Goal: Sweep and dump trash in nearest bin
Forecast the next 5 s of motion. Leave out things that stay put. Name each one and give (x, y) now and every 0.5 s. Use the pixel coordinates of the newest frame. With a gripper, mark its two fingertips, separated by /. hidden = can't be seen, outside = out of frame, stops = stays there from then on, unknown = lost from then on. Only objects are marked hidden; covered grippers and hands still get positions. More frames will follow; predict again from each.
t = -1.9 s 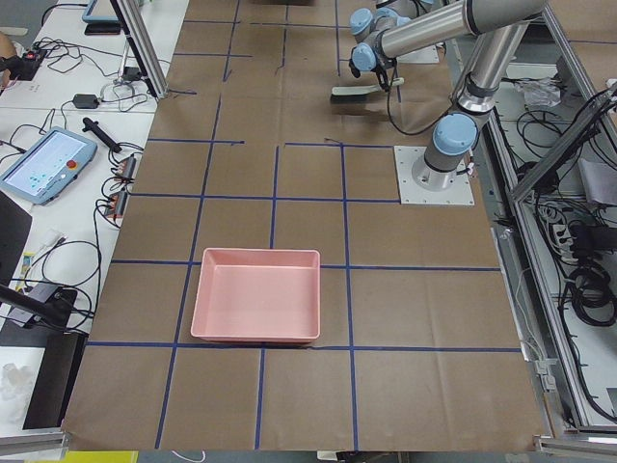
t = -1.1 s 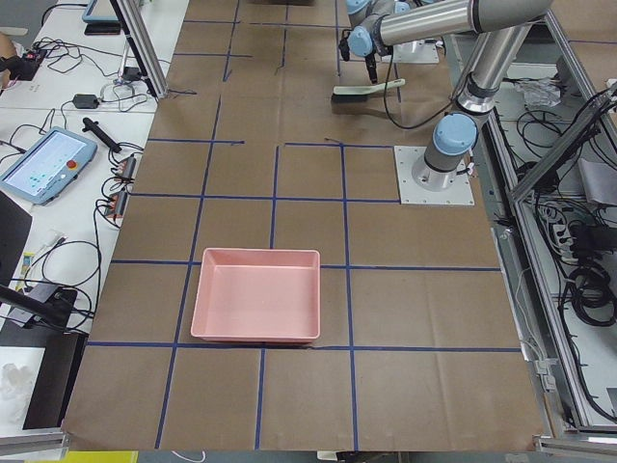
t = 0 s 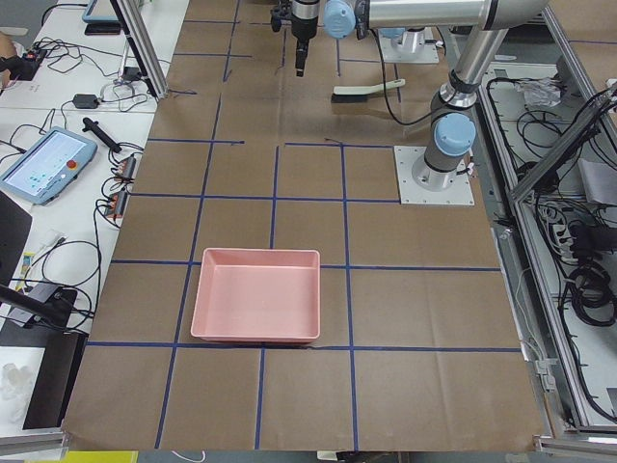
pale green dustpan: hidden hidden hidden hidden hidden hidden hidden hidden (230, 27) (233, 59) (237, 75)
robot's left gripper: (300, 76)/(303, 59) (310, 73)/(313, 55) (324, 58)/(326, 38) (322, 60)/(325, 41) (319, 61)/(322, 41) (319, 62)/(322, 43) (318, 67)/(321, 48) stops
robot's right gripper: outside outside outside outside outside outside outside outside (266, 15)/(263, 11) (268, 50)/(266, 46) (270, 74)/(269, 69)

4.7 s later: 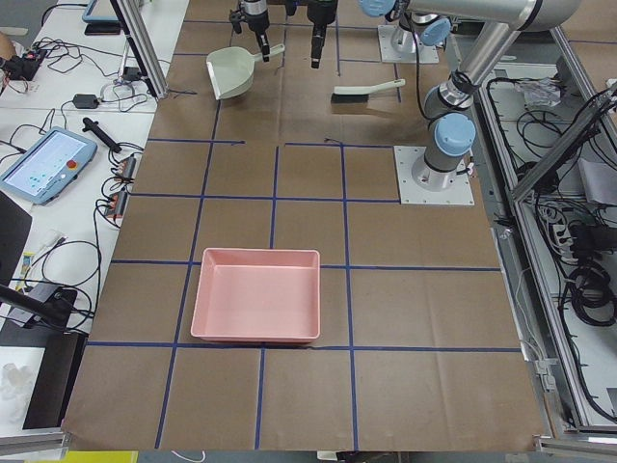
pale green dustpan: (234, 70) (239, 77) (243, 83) (247, 88) stops
robot's right gripper: (268, 62)/(266, 57) (271, 77)/(270, 72) (274, 81)/(274, 76) (277, 80)/(277, 76) (276, 80)/(276, 75) (275, 80)/(275, 74) (271, 75)/(271, 61) (268, 47)/(267, 34) (275, 6)/outside outside outside

